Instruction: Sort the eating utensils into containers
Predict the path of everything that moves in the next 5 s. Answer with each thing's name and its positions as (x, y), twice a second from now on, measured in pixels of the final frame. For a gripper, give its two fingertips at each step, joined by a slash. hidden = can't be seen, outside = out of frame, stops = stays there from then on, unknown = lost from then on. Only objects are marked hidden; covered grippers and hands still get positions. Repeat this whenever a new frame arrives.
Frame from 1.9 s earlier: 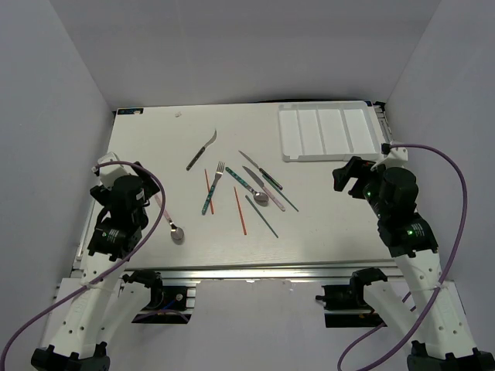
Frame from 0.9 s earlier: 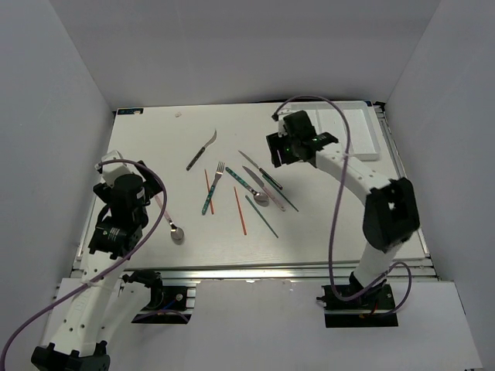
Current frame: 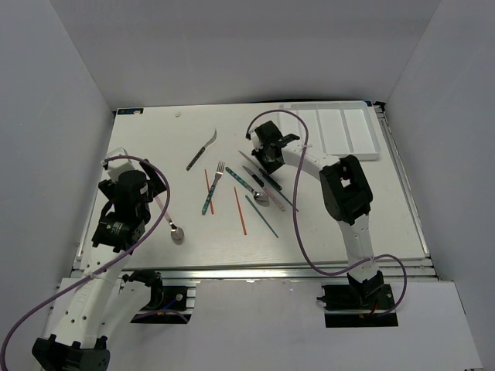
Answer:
black-handled knife: (261, 170) (260, 171) (260, 171) (260, 171) (263, 163) (294, 120) (289, 123) (288, 127) (287, 132) stops
robot's right gripper: (267, 172)/(270, 170) (267, 170)/(271, 167) (261, 168)/(265, 165) (260, 173)/(263, 171) (264, 165)/(265, 164) (294, 118)/(294, 118) (288, 123)/(289, 123) (285, 130)/(291, 129) (281, 138)/(292, 137) (261, 183)/(265, 181) (263, 187)/(266, 185)

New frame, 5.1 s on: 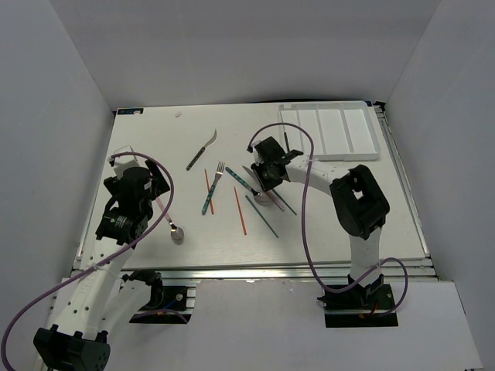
pink-handled knife: (264, 188) (263, 188) (267, 165) (281, 116) (290, 127) (292, 133) stops
green-handled spoon: (247, 187) (247, 187) (247, 187) (247, 187) (247, 187) (247, 187) (247, 187) (247, 187) (247, 187) (259, 170) (297, 128)
robot's right gripper: (263, 189)/(267, 186) (266, 190)/(267, 190) (261, 178)/(262, 177) (282, 120)/(283, 120) (291, 130)/(291, 130) (286, 130)/(298, 129) (256, 138)/(276, 132) (235, 184)/(244, 178) (241, 185)/(245, 182) (250, 173)/(251, 173) (320, 101)/(322, 101)

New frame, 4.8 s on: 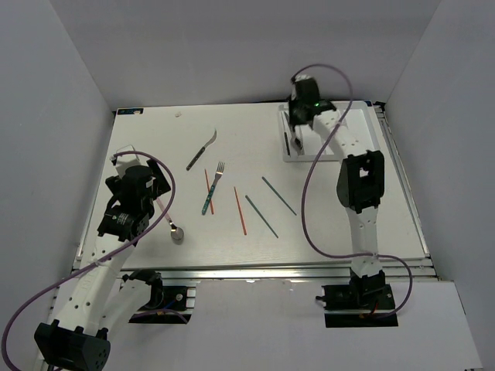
green-handled spoon: (295, 127) (300, 129) (305, 131) stops
pink-handled spoon: (169, 219) (169, 219) (169, 219) (169, 219) (169, 219) (171, 217) (179, 215) (205, 207) (229, 203) (236, 202) (247, 192)
robot's left gripper: (132, 189)/(158, 177) (133, 190)/(159, 179) (133, 191)/(159, 180) (146, 194)/(170, 182) (157, 211)/(175, 199) (164, 213)/(166, 210) (174, 212)/(174, 212) (205, 193)/(205, 193) (233, 197)/(233, 197) (239, 194)/(239, 194) (232, 191)/(243, 186)
robot's right gripper: (290, 122)/(291, 122) (318, 117)/(319, 117) (300, 120)/(315, 120) (294, 119)/(316, 120) (270, 161)/(290, 161) (271, 164)/(291, 163) (265, 177)/(280, 175) (246, 182)/(257, 179) (234, 176)/(243, 174) (231, 178)/(235, 177) (234, 180)/(234, 180)

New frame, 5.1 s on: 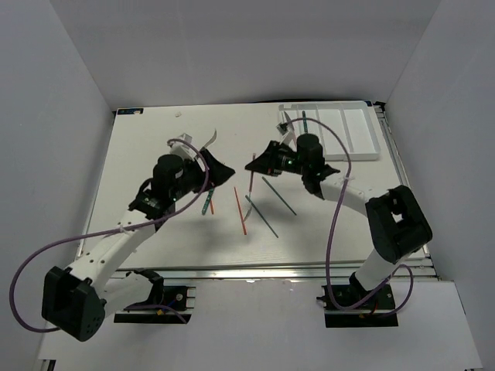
pink-handled spoon: (251, 188) (311, 121) (316, 124) (313, 127) hidden hidden (314, 131) stops
black-handled fork: (203, 150) (203, 150) (203, 150) (203, 150) (203, 150) (203, 150) (203, 150) (201, 149) (200, 147) (202, 149) (226, 141)
robot's left gripper: (215, 177)/(233, 171) (155, 192)/(182, 184) (160, 194)/(187, 188) (160, 194)/(187, 188) (158, 194)/(185, 188) (146, 195)/(173, 186) (182, 152)/(207, 147) (181, 152)/(202, 148) (193, 155)/(200, 154) (202, 157)/(204, 157) (227, 148)/(228, 148)
robot's right gripper: (246, 166)/(247, 166) (313, 101)/(315, 102) (317, 102)/(319, 102) (311, 111)/(321, 111) (308, 113)/(330, 114) (256, 154)/(278, 149) (266, 174)/(290, 171) (281, 190)/(303, 186) (279, 193)/(301, 189) (277, 193)/(297, 190) (259, 173)/(274, 173)

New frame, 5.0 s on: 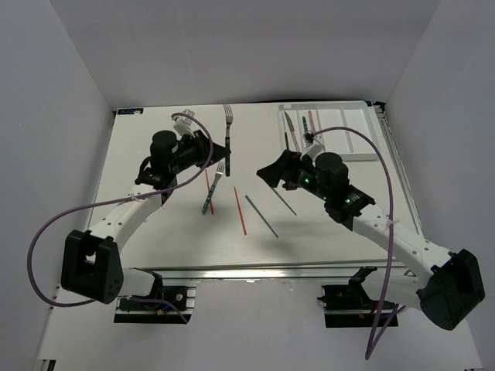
black-handled fork: (228, 141) (241, 150) (245, 153) (291, 127) (334, 123) (336, 129) stops
green-handled fork: (213, 188) (213, 188) (213, 188) (213, 188) (213, 188) (213, 188) (213, 188) (213, 188) (213, 188) (212, 186) (219, 179)
robot's left gripper: (228, 150)/(229, 150) (241, 161)/(242, 161) (247, 165)/(248, 165) (205, 160)/(229, 157) (172, 191)/(198, 189) (173, 191)/(200, 190) (206, 185)/(227, 186) (208, 185)/(221, 185) (212, 188)/(219, 188) (211, 190)/(214, 190) (215, 181)/(219, 181)
robot's right gripper: (258, 172)/(273, 172) (241, 159)/(255, 160) (235, 151)/(239, 151) (279, 126)/(281, 126) (332, 124)/(335, 123) (323, 126)/(343, 125) (306, 123)/(329, 121) (303, 160)/(325, 157) (302, 159)/(323, 155) (300, 161)/(321, 157) (294, 164)/(312, 161)

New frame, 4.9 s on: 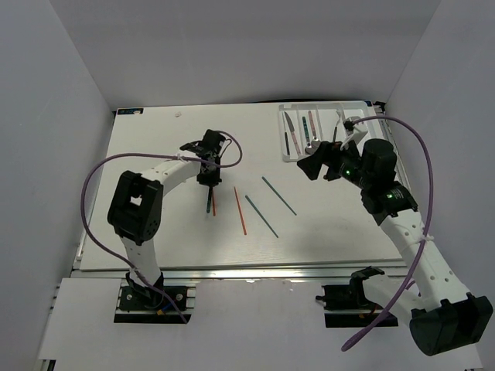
green-handled fork: (211, 185) (242, 163) (258, 157) (305, 128) (330, 118) (332, 130) (327, 133) stops
green chopstick: (279, 196) (279, 196) (279, 196) (279, 196) (279, 196) (279, 196) (279, 196) (279, 196) (279, 196) (279, 182) (322, 137)
robot's left gripper: (210, 185)/(214, 185) (244, 154)/(247, 153) (262, 156)/(264, 155) (188, 143)/(214, 134) (166, 182)/(193, 179) (166, 182)/(194, 180) (156, 184)/(183, 180) (152, 188)/(180, 183) (154, 189)/(181, 185) (155, 189)/(183, 185) (160, 190)/(188, 187)
robot's right gripper: (298, 161)/(317, 158) (261, 190)/(274, 186) (250, 168)/(253, 167) (302, 137)/(303, 137) (324, 132)/(325, 132) (329, 136)/(335, 136) (314, 132)/(336, 132) (273, 187)/(284, 183) (268, 190)/(275, 187) (270, 178)/(270, 178) (333, 102)/(333, 102)

